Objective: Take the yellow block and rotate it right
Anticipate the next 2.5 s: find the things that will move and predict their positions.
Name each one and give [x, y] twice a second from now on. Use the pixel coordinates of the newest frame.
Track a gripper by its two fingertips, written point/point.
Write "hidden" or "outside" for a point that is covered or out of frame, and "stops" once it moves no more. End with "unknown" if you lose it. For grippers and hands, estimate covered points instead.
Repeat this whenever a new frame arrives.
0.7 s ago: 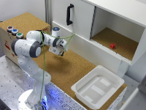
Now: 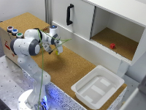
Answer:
yellow block: [57, 53] [58, 54] [59, 55] [60, 57] [60, 59] [60, 59]
gripper: [59, 51]/[58, 49] [59, 52]/[59, 50] [59, 54]/[61, 52] [60, 56]/[62, 54] [59, 56]/[62, 53] [57, 55]/[62, 51]

